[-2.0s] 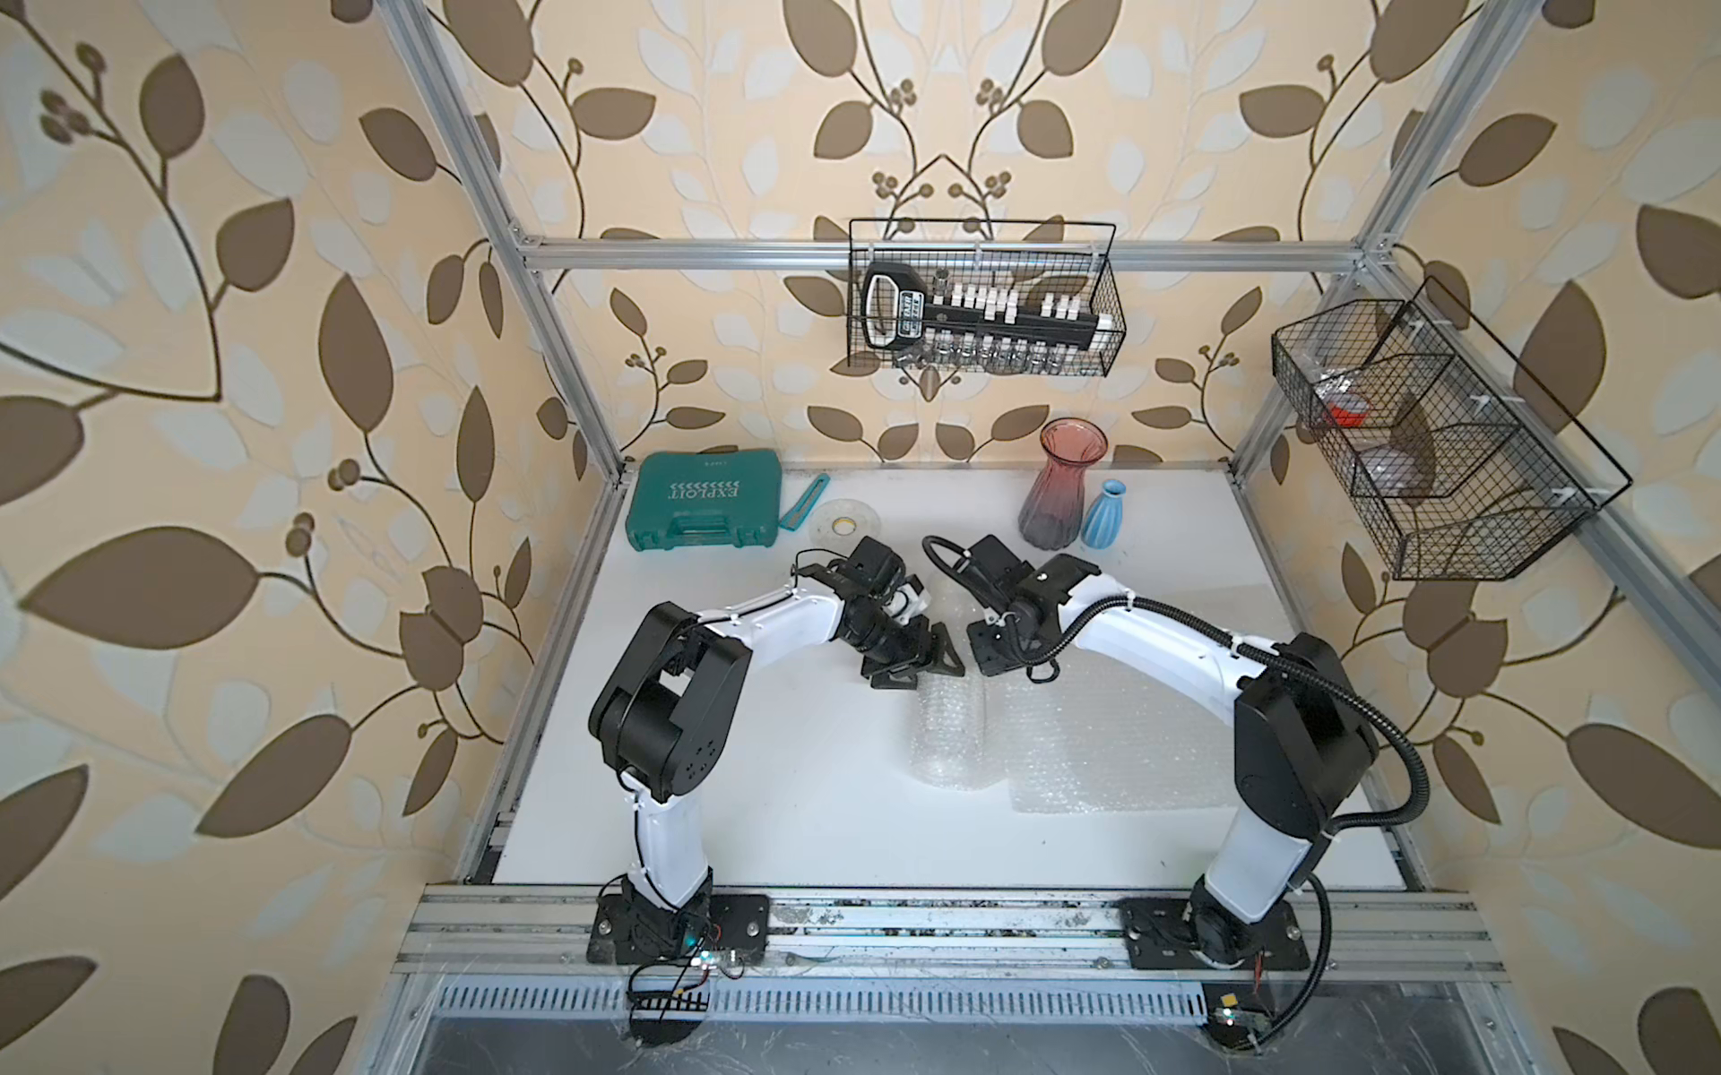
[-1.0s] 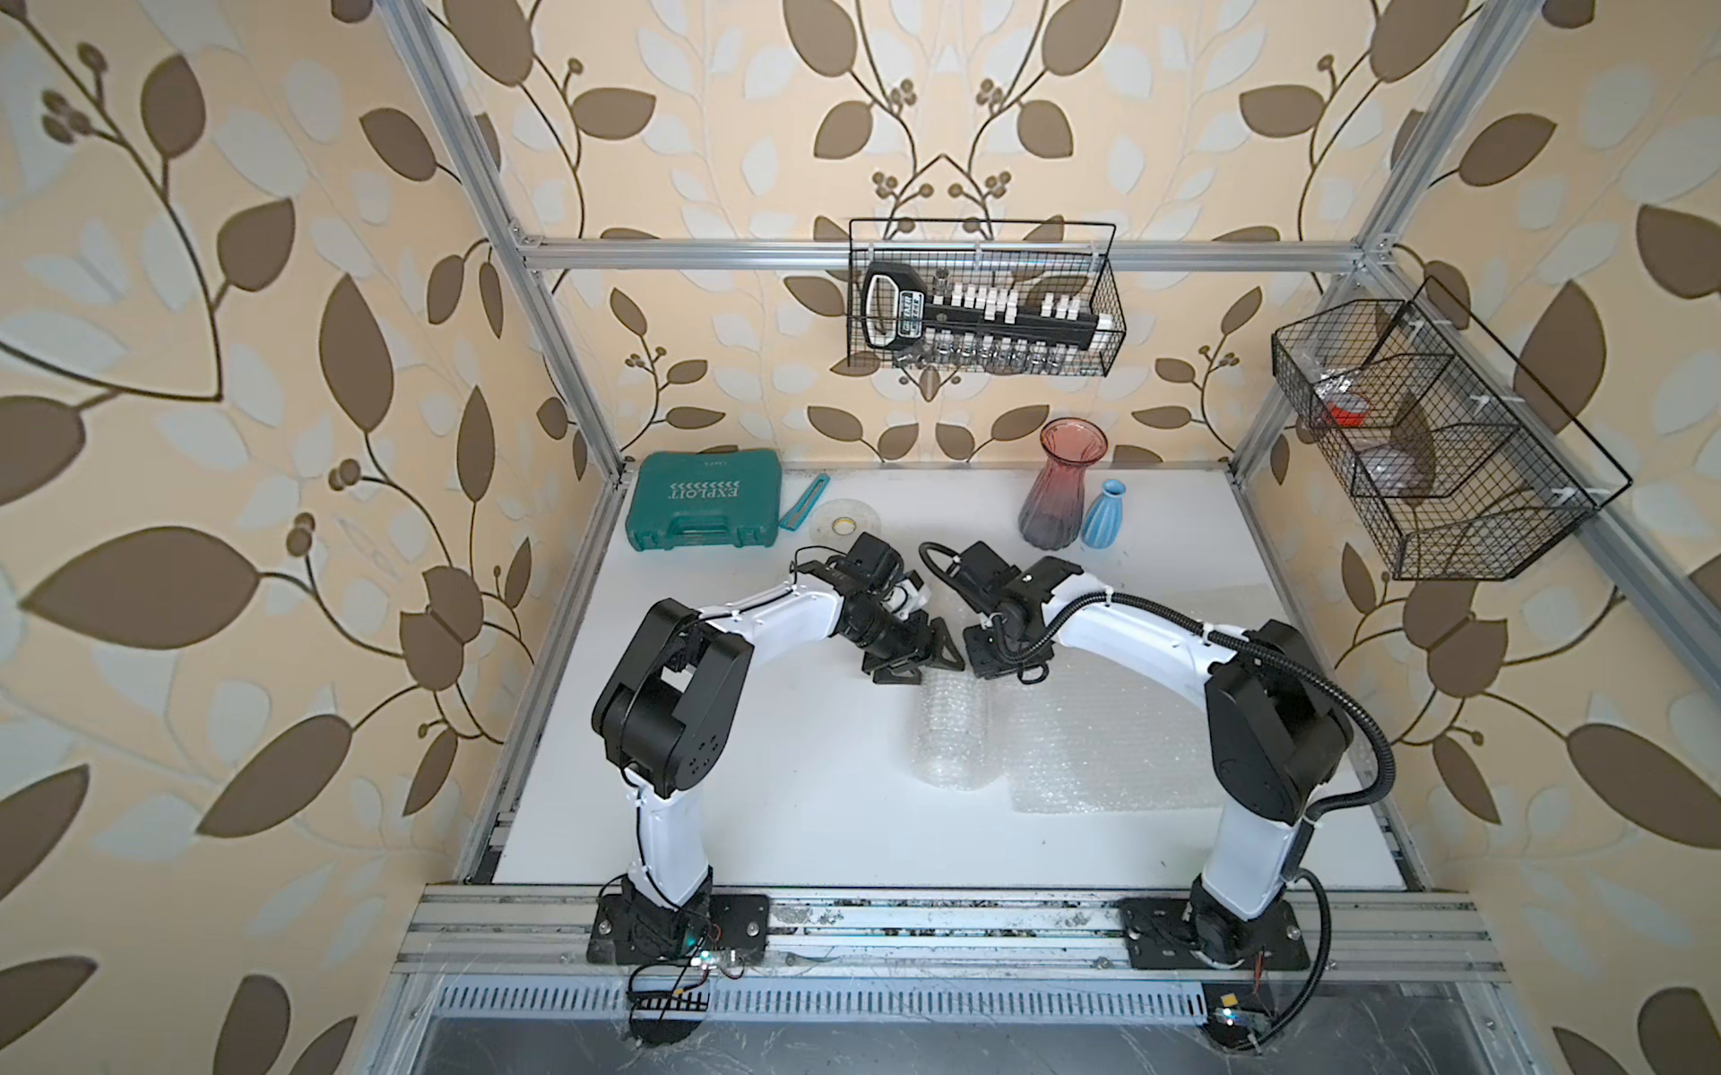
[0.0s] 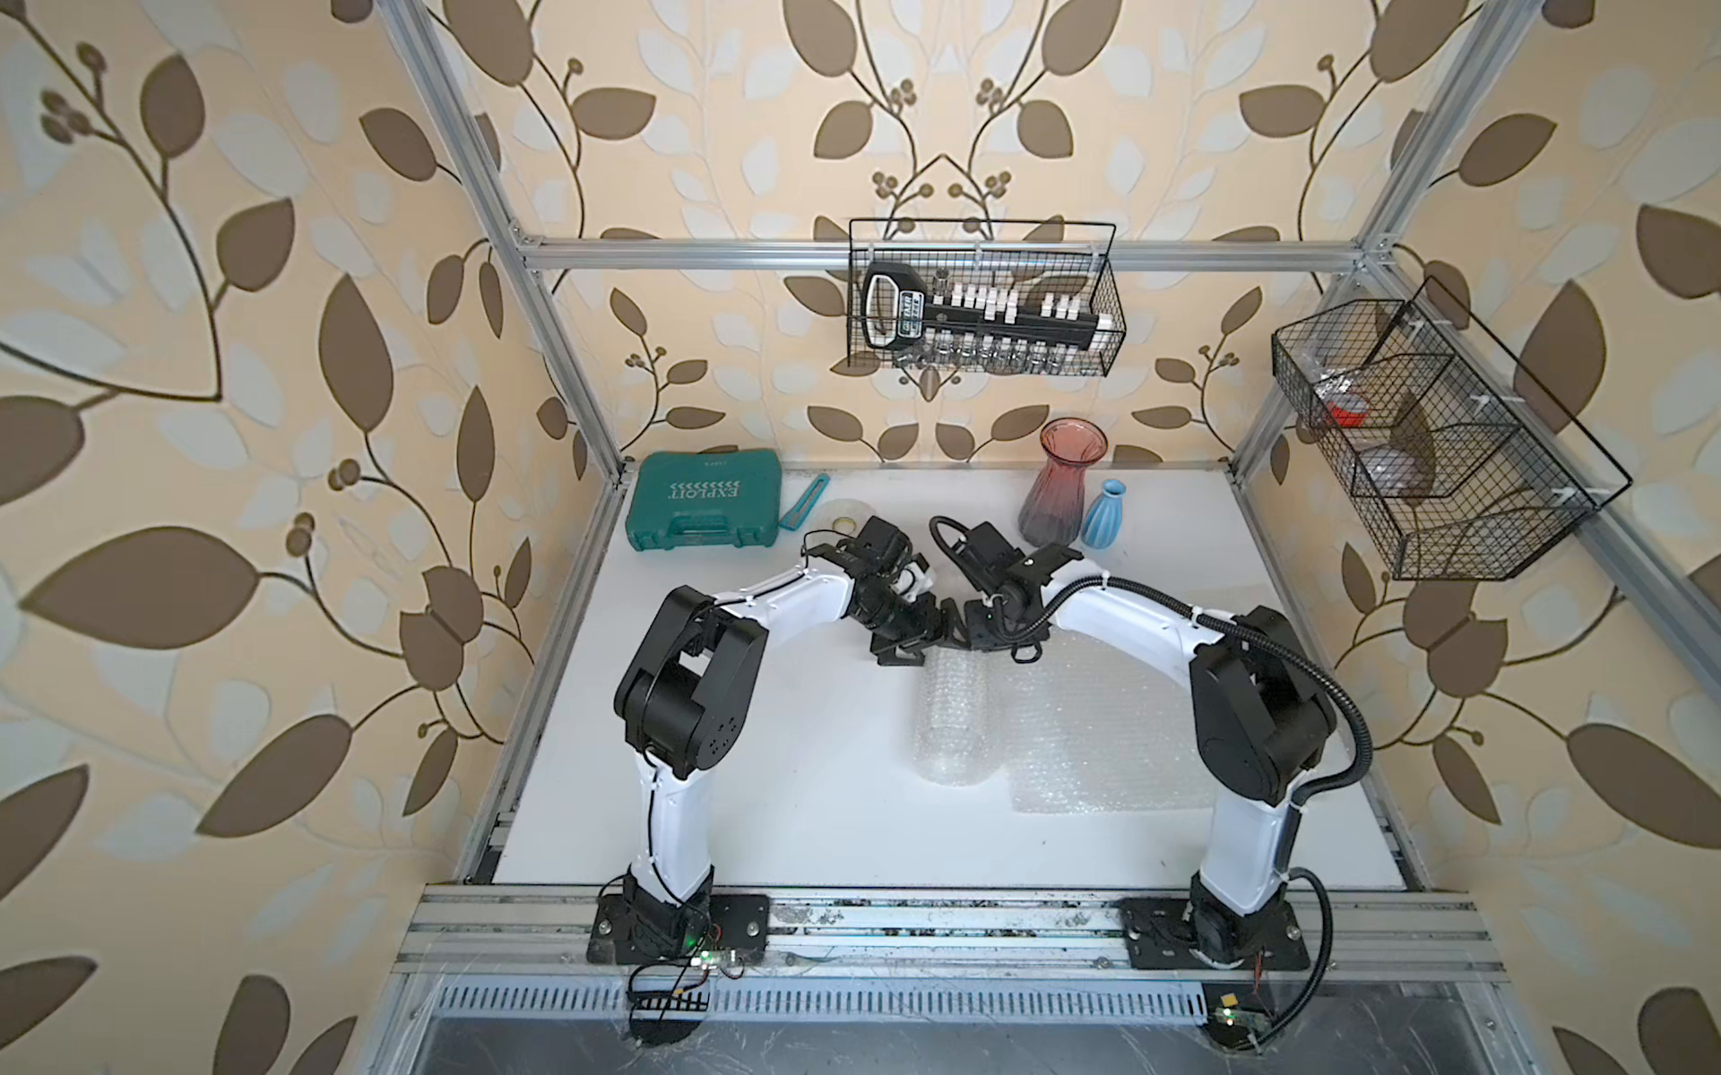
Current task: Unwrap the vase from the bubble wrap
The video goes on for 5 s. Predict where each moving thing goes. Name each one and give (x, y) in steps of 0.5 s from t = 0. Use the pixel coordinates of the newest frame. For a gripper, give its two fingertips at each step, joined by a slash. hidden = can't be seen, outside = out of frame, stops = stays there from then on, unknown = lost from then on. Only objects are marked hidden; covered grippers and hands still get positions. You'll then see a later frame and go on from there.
white ribbed vase: (955, 675) (955, 673) (955, 672) (952, 674) (939, 679) (930, 679) (927, 677) (920, 674) (917, 672) stops
robot's left gripper: (928, 661)/(972, 647) (931, 661)/(972, 647) (932, 661)/(969, 647) (931, 663)/(966, 649) (914, 673)/(954, 657) (888, 664)/(929, 640) (899, 671)/(934, 646) (891, 673)/(929, 648) (885, 677)/(926, 652) (888, 682)/(928, 657) (873, 685)/(918, 661)
robot's right gripper: (988, 637)/(1005, 635) (987, 626)/(1005, 624) (989, 624)/(990, 624) (988, 632)/(990, 632) (984, 634)/(984, 634) (981, 628)/(982, 628) (975, 615)/(975, 615) (977, 601)/(978, 601) (982, 593)/(983, 593) (985, 580)/(986, 580) (988, 571)/(989, 571)

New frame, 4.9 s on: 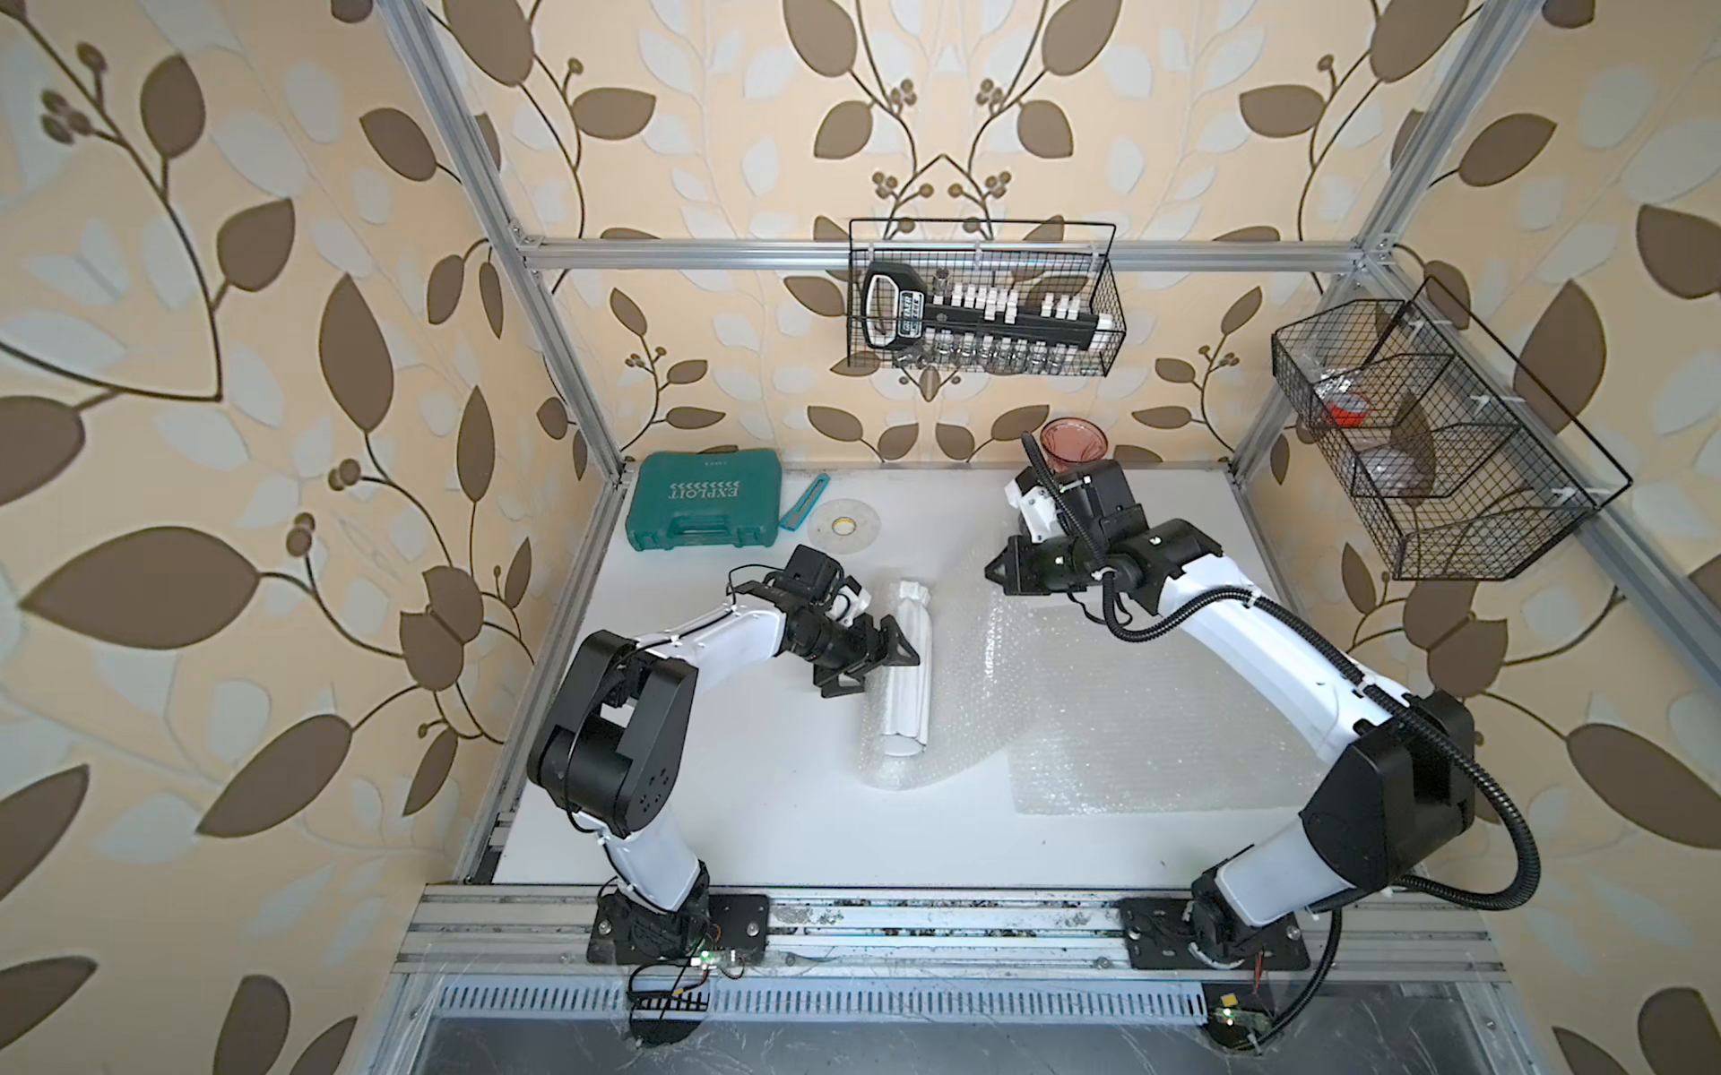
white ribbed vase: (906, 669) (906, 667) (907, 666) (908, 666) (909, 666) (909, 666) (911, 658) (921, 628) (937, 612) (943, 614) (954, 624)
robot's left gripper: (872, 686)/(918, 662) (866, 681)/(915, 657) (860, 650)/(914, 636) (880, 682)/(937, 669) (882, 690)/(938, 677) (891, 689)/(938, 678) (891, 683)/(938, 674) (905, 640)/(948, 647) (924, 615)/(958, 637) (935, 618)/(962, 647) (946, 629)/(968, 662)
robot's right gripper: (987, 571)/(988, 571) (991, 568)/(992, 568) (994, 571)/(995, 571) (994, 578)/(995, 578) (994, 585)/(996, 585) (1004, 586)/(1027, 587) (1044, 576)/(1082, 578) (1010, 575)/(1043, 577) (964, 589)/(1001, 574) (947, 596)/(980, 571) (938, 595)/(963, 567)

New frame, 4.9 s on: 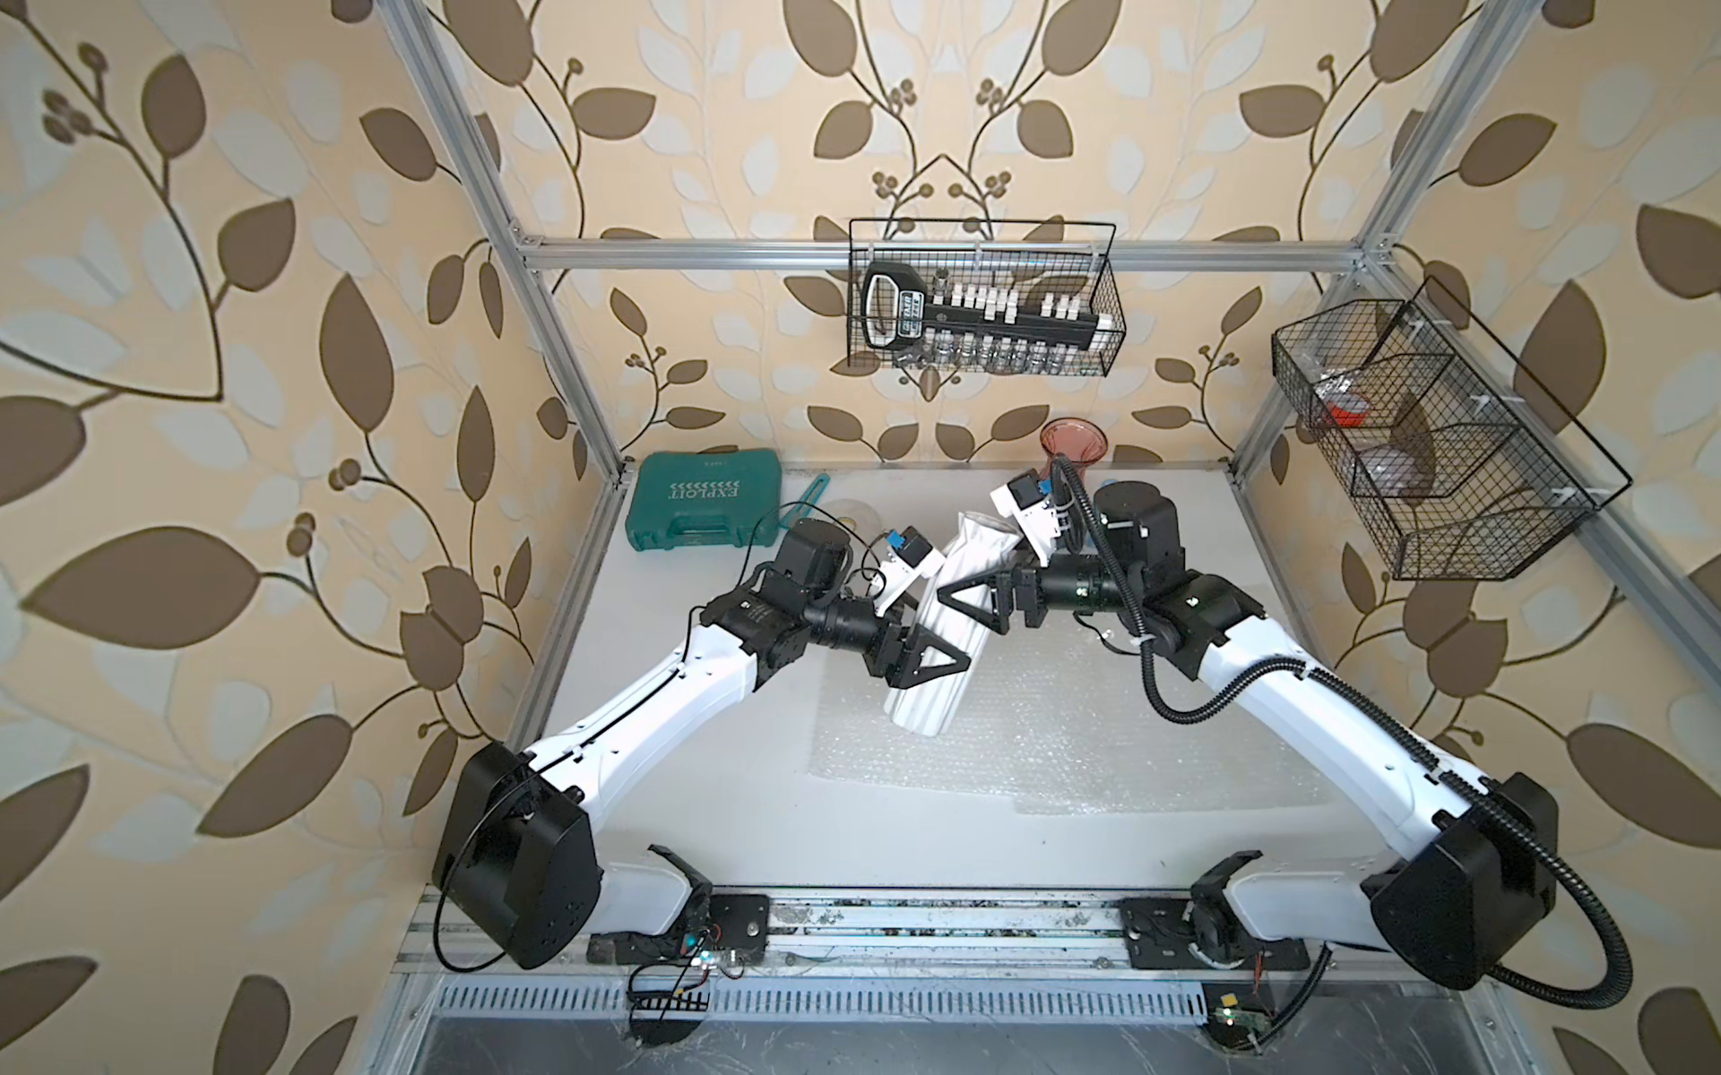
white ribbed vase: (955, 623) (953, 627) (958, 603) (968, 559) (979, 516) (980, 506) (981, 496) stops
robot's left gripper: (946, 628)/(968, 662) (945, 626)/(967, 662) (890, 614)/(934, 656) (811, 596)/(873, 620) (800, 594)/(864, 612) stops
robot's right gripper: (939, 594)/(966, 565) (935, 590)/(953, 569) (938, 578)/(968, 559) (946, 519)/(989, 499) (951, 486)/(999, 470) (956, 477)/(1004, 466) (962, 460)/(1010, 452) (964, 466)/(1012, 458) (963, 461)/(1018, 455) (970, 439)/(1034, 432) (1007, 471)/(1077, 461)

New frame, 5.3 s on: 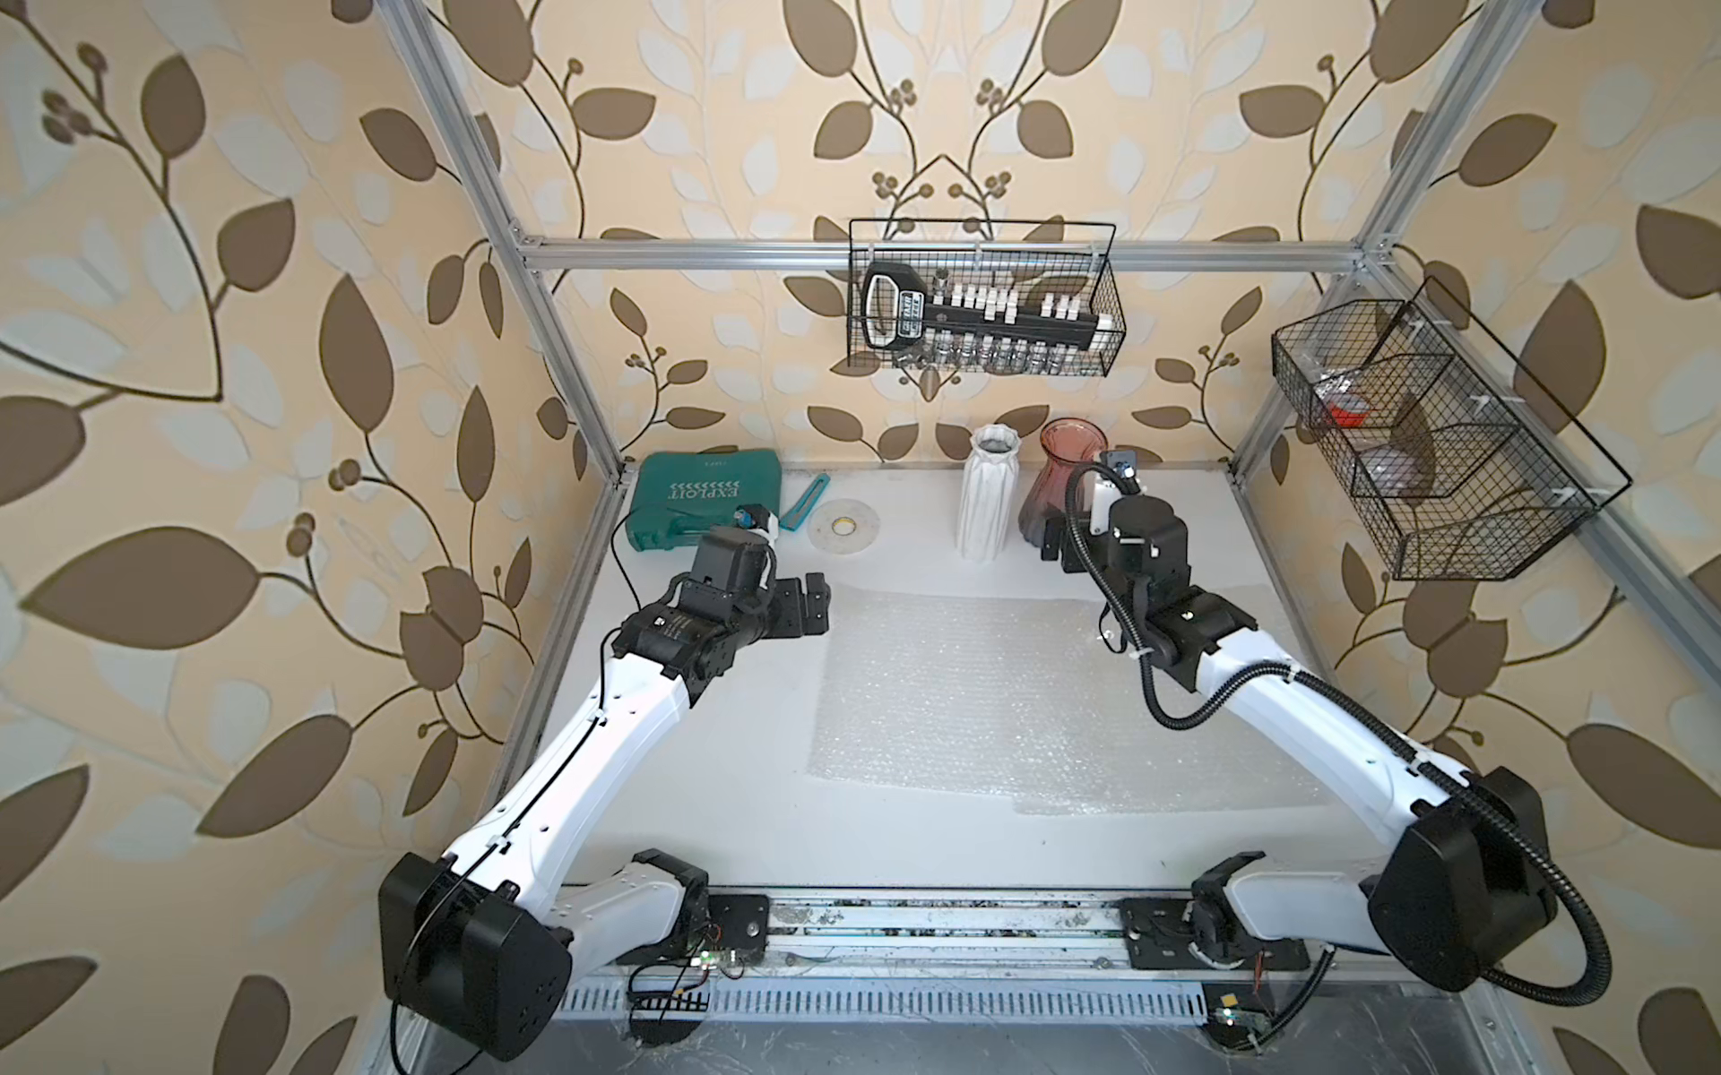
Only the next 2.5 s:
robot's left gripper: (755, 597)/(825, 593) (705, 612)/(778, 599) (690, 598)/(761, 594) (673, 607)/(740, 600) (691, 624)/(754, 618) (705, 635)/(766, 632)
robot's right gripper: (1048, 506)/(1122, 501) (1099, 551)/(1176, 557) (1152, 579)/(1227, 597) (1167, 586)/(1238, 606) (1152, 596)/(1220, 612) (1139, 607)/(1206, 619)

